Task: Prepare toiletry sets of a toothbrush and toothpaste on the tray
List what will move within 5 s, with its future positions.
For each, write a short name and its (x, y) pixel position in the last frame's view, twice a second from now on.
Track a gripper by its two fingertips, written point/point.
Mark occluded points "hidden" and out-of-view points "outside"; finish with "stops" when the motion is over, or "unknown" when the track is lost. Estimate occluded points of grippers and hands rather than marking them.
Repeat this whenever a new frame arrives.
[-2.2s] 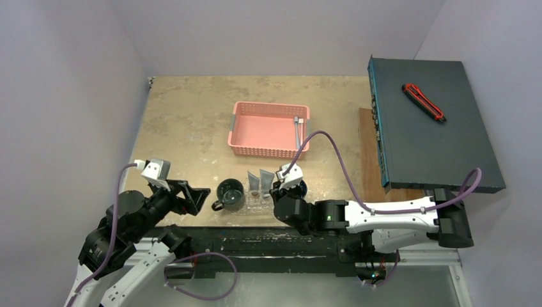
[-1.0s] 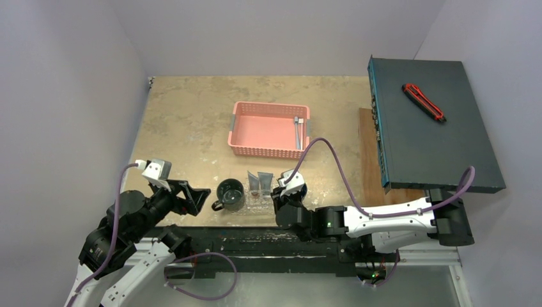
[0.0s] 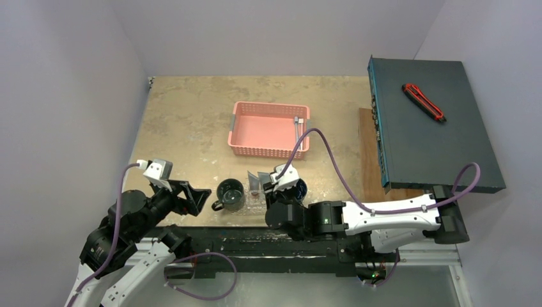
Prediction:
light blue toothbrush: (296, 132) (296, 132) (296, 132) (296, 132) (296, 132) (296, 132) (296, 133) (293, 133) (289, 133) (284, 131) (276, 120)
robot's right gripper: (266, 186)/(275, 182) (270, 145)/(282, 142) (268, 132)/(282, 129) (278, 131)/(292, 129) (282, 130)/(296, 129) (284, 131)/(299, 129) (281, 134)/(296, 133) (283, 133)/(291, 133) (287, 133)/(287, 133) (282, 129)/(282, 129) (274, 112)/(274, 112)

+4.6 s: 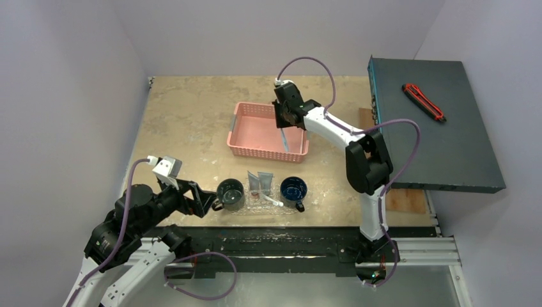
light blue toothbrush: (282, 131) (274, 116) (272, 129) (271, 150) (263, 180) (256, 210) (249, 217) (247, 216) (246, 216) (243, 215) (238, 212)
robot's left gripper: (194, 183)/(217, 192) (195, 183)/(218, 193) (199, 183)/(221, 195) (211, 185)/(227, 204) (213, 186)/(226, 209) (218, 190)/(227, 215) (222, 200)/(226, 216) (225, 205)/(226, 212) (226, 207)/(227, 211) (224, 207)/(225, 210) (219, 206)/(220, 209)
robot's right gripper: (280, 123)/(280, 123) (271, 109)/(271, 109) (273, 106)/(273, 106) (265, 147)/(265, 147) (257, 193)/(257, 193) (247, 216)/(247, 216) (239, 217)/(239, 217) (237, 216)/(237, 216) (237, 217)/(237, 217) (236, 212)/(236, 201) (242, 179)/(250, 167)

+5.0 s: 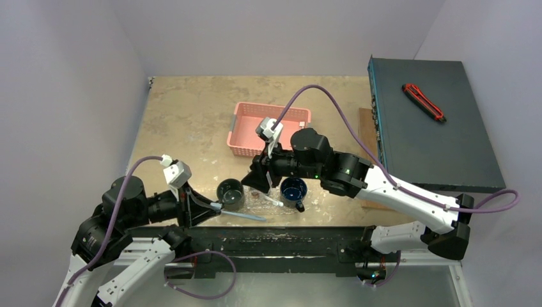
light blue toothbrush: (238, 213) (235, 205) (235, 199) (238, 195) (242, 195) (246, 196) (249, 197) hidden hidden hidden (252, 200)
robot's left gripper: (219, 206)/(220, 210) (218, 200)/(220, 202) (220, 194)/(223, 196) (235, 192)/(238, 195) (235, 191)/(239, 194) (240, 196)/(243, 198) (243, 195)/(247, 197) (246, 195)/(249, 197) (246, 195)/(250, 197) stops
robot's right gripper: (242, 180)/(250, 168) (250, 166)/(261, 156) (253, 163)/(264, 154) (255, 165)/(266, 156) (258, 165)/(270, 155) (258, 165)/(269, 156) (258, 167)/(270, 158) stops

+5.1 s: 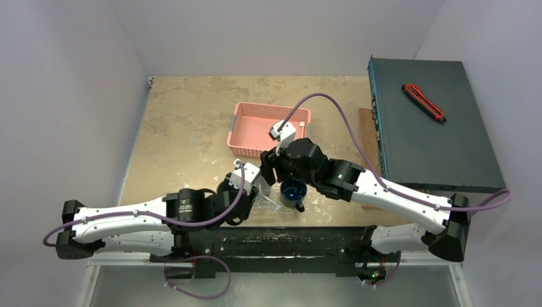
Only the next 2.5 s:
robot's left gripper: (241, 192)/(252, 199) (229, 174)/(254, 190) (206, 147)/(236, 160) (181, 130)/(213, 137) (183, 149)/(211, 158) (173, 159)/(201, 170)
robot's right gripper: (259, 169)/(273, 159) (260, 160)/(277, 150) (275, 125)/(296, 118) (308, 100)/(330, 99) (313, 118)/(339, 112) (315, 127)/(339, 116)

